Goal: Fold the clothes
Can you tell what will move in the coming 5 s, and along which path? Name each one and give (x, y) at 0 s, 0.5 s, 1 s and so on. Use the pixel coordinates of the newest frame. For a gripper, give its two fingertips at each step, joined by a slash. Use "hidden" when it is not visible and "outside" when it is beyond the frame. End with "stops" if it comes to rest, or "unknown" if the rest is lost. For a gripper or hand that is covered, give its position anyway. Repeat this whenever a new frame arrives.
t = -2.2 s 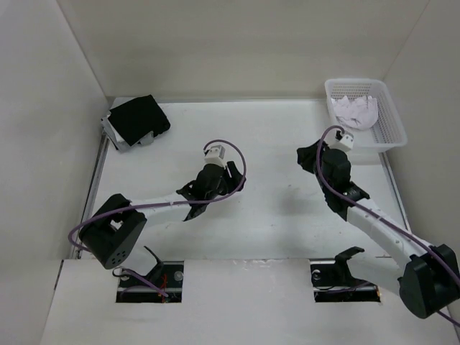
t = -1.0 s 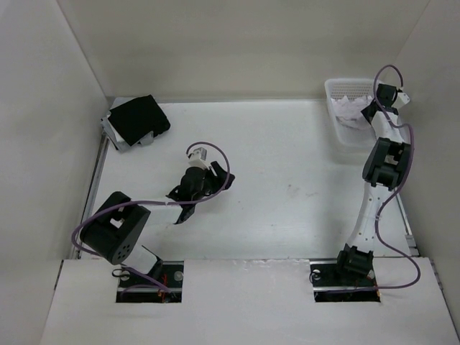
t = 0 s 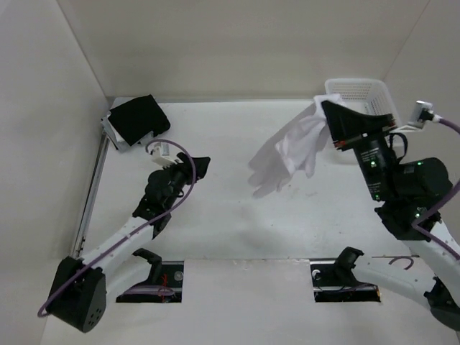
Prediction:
white tank top: (291, 147) (246, 186) (247, 180) (247, 177) (247, 175) (252, 191) (252, 191) (252, 191) (250, 187) (244, 174) (239, 178)
robot's left gripper: (197, 161)/(206, 157) (183, 177)/(192, 172) (198, 199)/(209, 196) (208, 200)/(214, 198) (209, 171)/(212, 170) (193, 195)/(204, 193) (209, 205)/(217, 205) (212, 206)/(218, 206) (216, 207)/(218, 207) (206, 175)/(208, 175) (124, 117)/(125, 117)
robot's right gripper: (324, 98)/(324, 98) (259, 136)/(265, 138) (277, 193)/(279, 194) (280, 201)/(281, 202) (285, 183)/(285, 183) (293, 203)/(293, 203) (294, 203)/(294, 203) (294, 203)/(294, 203) (294, 202)/(294, 202) (297, 184)/(297, 184) (364, 117)/(364, 117)

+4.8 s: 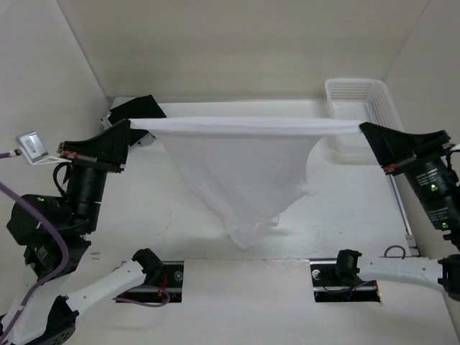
white tank top: (241, 167) (234, 154) (228, 106) (235, 120) (240, 186) (242, 165) (243, 147) stops
robot's left gripper: (127, 119)/(129, 118) (169, 118)/(172, 117) (139, 35)/(141, 34) (167, 124)/(169, 123) (182, 207)/(183, 206) (179, 148)/(180, 146) (190, 122)/(196, 117) (188, 165)/(195, 158) (192, 164)/(196, 160) (193, 164)/(195, 162) (189, 167)/(193, 163)
robot's right gripper: (362, 119)/(362, 119) (299, 98)/(299, 98) (304, 18)/(304, 18) (290, 139)/(290, 139) (278, 235)/(278, 235) (287, 157)/(287, 157) (283, 115)/(287, 117) (282, 167)/(285, 169) (280, 173)/(284, 176) (279, 175)/(283, 179) (279, 175)/(280, 177)

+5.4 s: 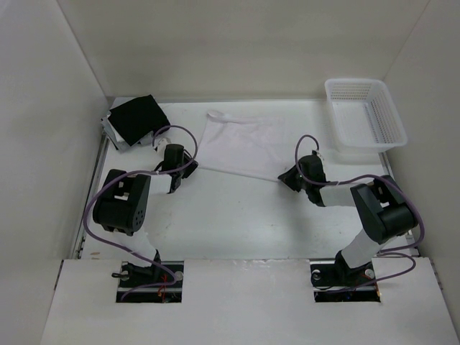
white tank top: (243, 147) (243, 152) (240, 180) (233, 209) (234, 185) (234, 193) (234, 201) (235, 200) (235, 200) (249, 197) (243, 199)
robot's left gripper: (193, 166)/(196, 162) (193, 161)/(194, 160) (165, 137)/(167, 137) (178, 157)/(180, 155) (183, 144)/(184, 142) (180, 178)/(181, 177) (176, 204)/(179, 201) (178, 203)/(182, 198) (196, 198)/(201, 195) (206, 189)/(211, 186) (186, 181)/(190, 178)
robot's right gripper: (280, 177)/(280, 177) (282, 174)/(282, 174) (314, 158)/(314, 158) (289, 163)/(289, 163) (281, 146)/(281, 146) (282, 192)/(282, 192) (281, 215)/(283, 216) (279, 204)/(285, 207) (284, 193)/(284, 193) (264, 178)/(264, 178) (217, 194)/(222, 193)

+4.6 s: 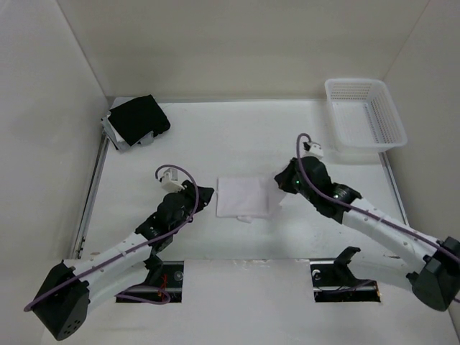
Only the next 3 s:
robot's left gripper: (207, 191)/(212, 188) (189, 182)/(193, 178) (208, 193)/(212, 190) (223, 204)/(226, 203) (221, 207)/(224, 206) (211, 205)/(216, 204) (185, 195)/(193, 190)
robot's right gripper: (276, 177)/(276, 177) (220, 192)/(225, 191) (239, 182)/(239, 182) (224, 186)/(224, 186) (223, 174)/(223, 174) (219, 157)/(220, 158) (276, 150)/(281, 153)

